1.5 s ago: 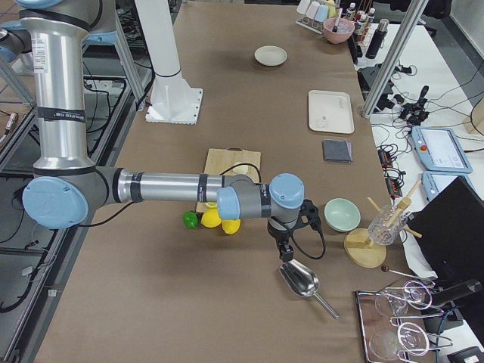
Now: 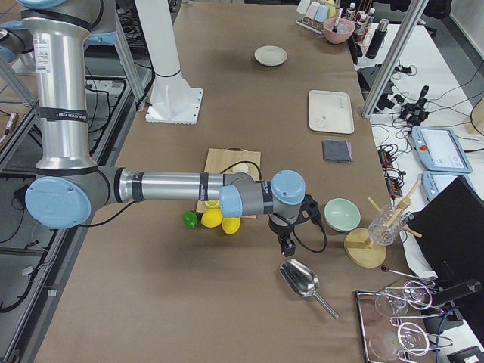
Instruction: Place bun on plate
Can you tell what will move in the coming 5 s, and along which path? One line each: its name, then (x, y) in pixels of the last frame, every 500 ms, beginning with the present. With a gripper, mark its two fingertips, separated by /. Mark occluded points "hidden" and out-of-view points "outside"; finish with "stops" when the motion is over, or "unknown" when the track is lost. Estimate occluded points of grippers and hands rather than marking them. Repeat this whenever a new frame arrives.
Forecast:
round cream plate: (271, 56) (271, 56) (271, 56) (271, 56) (271, 56) (271, 56) (271, 56) (273, 57) (273, 56) (274, 55) (270, 76)
robot's left gripper: outside outside (274, 0)/(271, 6) (271, 17)/(270, 23) (269, 32)/(268, 39) (269, 38)/(269, 44) (269, 44)/(269, 49) (269, 48)/(269, 49) (269, 47)/(269, 47) (270, 45)/(270, 46) (264, 69)/(264, 69)
robot's right gripper: (274, 227)/(284, 251) (275, 223)/(285, 246) (274, 219)/(285, 241) (273, 219)/(285, 241) (273, 220)/(284, 243) (273, 219)/(284, 242) (273, 219)/(284, 241) (274, 219)/(284, 241) (275, 216)/(286, 238) (278, 200)/(288, 222) (271, 165)/(275, 185)

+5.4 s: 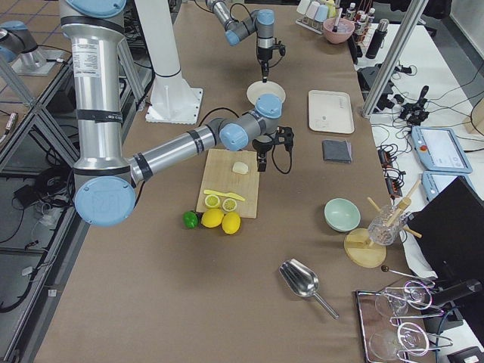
round cream plate: (266, 94) (264, 102) (262, 103) (261, 104) (260, 104) (259, 104) stops
small pale bun: (240, 168) (240, 168) (240, 168) (240, 168) (240, 168) (240, 168) (240, 168) (248, 142) (256, 115) (258, 108) (258, 109)
robot's left gripper: (261, 82)/(261, 82) (259, 90)/(259, 90) (257, 91)/(257, 91) (255, 91)/(256, 92) (255, 91)/(255, 92) (254, 92)/(254, 92) (253, 91)/(254, 93) (254, 83)/(256, 89) (263, 58)/(263, 64) (268, 42)/(266, 50) (268, 41)/(267, 49)
robot's right gripper: (259, 152)/(260, 171) (247, 152)/(246, 168) (234, 158)/(234, 173) (235, 160)/(234, 174) (237, 161)/(235, 175) (239, 162)/(237, 175) (239, 163)/(238, 173) (246, 150)/(246, 156) (255, 114)/(254, 120) (258, 102)/(259, 108) (258, 105)/(259, 111)

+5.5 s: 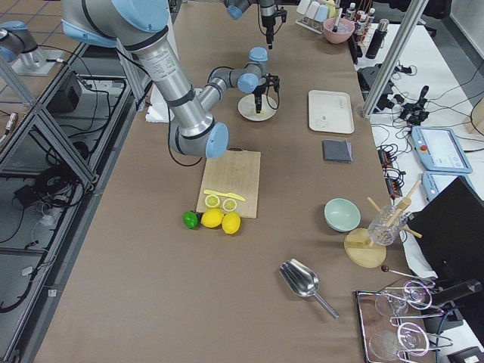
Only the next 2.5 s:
robot's left gripper: (268, 41)/(267, 49) (270, 32)/(269, 40) (266, 9)/(263, 15) outside/(257, 6) stops
robot's right gripper: (257, 104)/(258, 113) (274, 108)/(275, 121) (293, 166)/(299, 185) (288, 220)/(296, 242) (282, 236)/(288, 261) (277, 241)/(281, 266)

